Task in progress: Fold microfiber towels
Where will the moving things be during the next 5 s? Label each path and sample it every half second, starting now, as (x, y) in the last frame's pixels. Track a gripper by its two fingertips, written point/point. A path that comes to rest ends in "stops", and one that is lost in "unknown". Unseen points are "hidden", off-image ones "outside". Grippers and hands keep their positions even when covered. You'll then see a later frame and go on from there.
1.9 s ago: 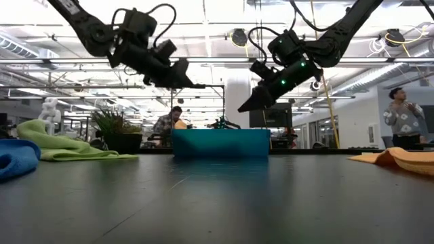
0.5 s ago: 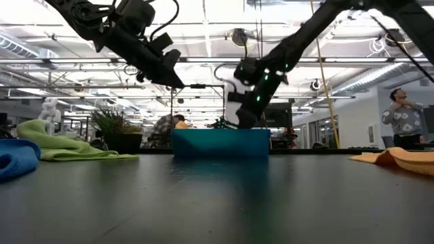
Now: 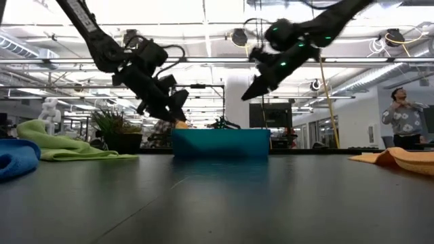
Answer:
folded orange towel: (209, 138) (209, 138) (217, 107) (219, 88) (214, 87) (213, 87) (214, 87) (212, 88) (214, 89) (218, 90) (223, 91)
left gripper: (176, 123)/(186, 121) (188, 127)/(197, 126) (212, 78)/(217, 77) (226, 46)/(229, 44) (224, 38)/(227, 35) (223, 34)/(227, 29) (223, 36)/(226, 31) (222, 38)/(226, 33) (219, 44)/(223, 40) (214, 53)/(218, 50) (209, 63)/(212, 61)
right gripper: (243, 100)/(241, 98) (262, 88)/(260, 85) (263, 85)/(261, 82) (262, 81)/(260, 77) (259, 77)/(257, 70) (265, 84)/(259, 71) (272, 97)/(262, 82) (264, 94)/(258, 84) (258, 87)/(256, 83) (259, 83)/(256, 80) (259, 80)/(257, 77)

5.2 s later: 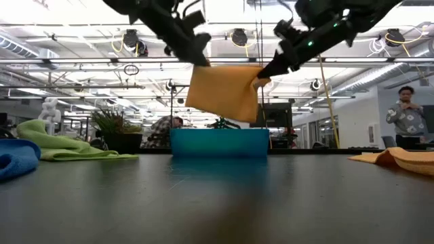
folded orange towel: (224, 91) (218, 108) (215, 117) (214, 125) (213, 134) (209, 135) (203, 111) (205, 82) (209, 73) stops
left gripper: (207, 66)/(210, 65) (200, 87)/(204, 85) (197, 97)/(201, 95) (195, 107)/(199, 105) (193, 120)/(196, 118) (195, 118)/(198, 116) (205, 80)/(208, 78) (213, 42)/(217, 38) (218, 28)/(221, 24) (218, 28)/(222, 24) (216, 31)/(219, 27)
right gripper: (259, 79)/(257, 76) (250, 94)/(248, 91) (248, 101)/(246, 99) (247, 109)/(245, 107) (246, 118)/(244, 116) (246, 117)/(244, 115) (248, 89)/(246, 85) (252, 65)/(247, 58) (258, 73)/(245, 62) (249, 96)/(249, 90) (248, 94)/(245, 90)

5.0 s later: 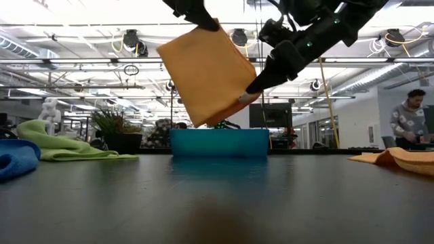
folded orange towel: (208, 75) (217, 86) (223, 106) (221, 121) (218, 130) (218, 133) (218, 136) (218, 138) stops
left gripper: (216, 31)/(219, 27) (205, 58)/(209, 55) (203, 86)/(207, 84) (202, 104)/(206, 102) (200, 116)/(204, 114) (198, 122)/(203, 120) (196, 128)/(201, 126) (196, 119)/(203, 117) (198, 94)/(206, 92) (185, 57)/(192, 55) (165, 25)/(170, 23)
right gripper: (248, 94)/(245, 90) (255, 82)/(252, 79) (256, 91)/(254, 88) (256, 108)/(253, 105) (254, 123)/(252, 120) (252, 127)/(250, 123) (251, 130)/(249, 127) (251, 123)/(248, 120) (253, 104)/(250, 101) (275, 90)/(273, 88) (301, 79)/(299, 76)

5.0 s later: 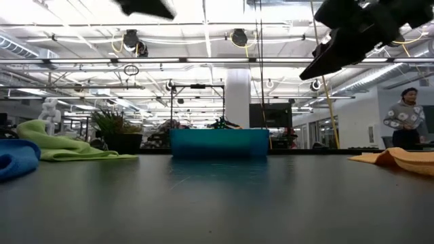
blue towel: (10, 159) (10, 159) (10, 159) (10, 159) (13, 157) (16, 155) (79, 146) (107, 165) stops
left gripper: (170, 19)/(175, 16) (109, 94)/(113, 93) (53, 125)/(60, 122) (8, 140)/(20, 138) (17, 138)/(27, 137) (25, 137)/(33, 136) (154, 77)/(158, 71) (196, 80)/(196, 65) (123, 98)/(132, 96) (14, 122)/(27, 123) (0, 139)/(0, 133)
right gripper: (302, 79)/(299, 77) (298, 77)/(296, 73) (298, 70)/(295, 65) (294, 64)/(292, 58) (294, 61)/(291, 56) (293, 58)/(290, 54) (285, 48)/(283, 42) (275, 62)/(272, 56) (266, 66)/(263, 60) (236, 93)/(232, 87) (216, 112)/(211, 105)

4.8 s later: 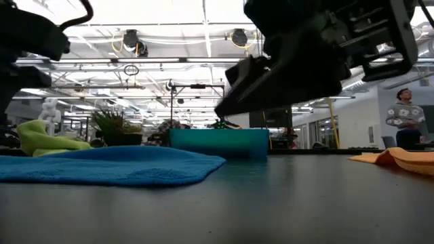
blue towel: (108, 166) (108, 166) (108, 167) (110, 167) (114, 169) (117, 169) (136, 165) (140, 158) (155, 168) (170, 178) (175, 179)
right gripper: (220, 117)/(214, 110) (208, 102)/(203, 95) (199, 102)/(195, 96) (204, 138)/(189, 136) (217, 159)/(205, 157) (240, 176)/(219, 169) (279, 160)/(271, 156) (306, 160)/(296, 153) (328, 159)/(304, 158) (350, 123)/(317, 128) (402, 154)/(342, 152)

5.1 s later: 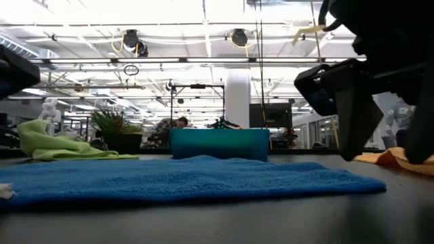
blue towel: (175, 180) (175, 180) (173, 183) (173, 145) (173, 107) (168, 128) (166, 152) (164, 147) (165, 124) (169, 142) (167, 158)
left gripper: outside outside outside outside outside (12, 130)/(20, 127) (35, 144)/(44, 141) (17, 132)/(23, 128) outside (0, 139)/(5, 136) (28, 152)/(38, 149)
right gripper: (414, 163)/(347, 160) (407, 157)/(342, 155) (407, 196)/(339, 182) (390, 120)/(345, 109) (373, 44)/(350, 37) (306, 70)/(297, 64) (283, 120)/(277, 113) (298, 124)/(291, 118) (341, 106)/(332, 97) (317, 114)/(309, 105) (291, 131)/(284, 124)

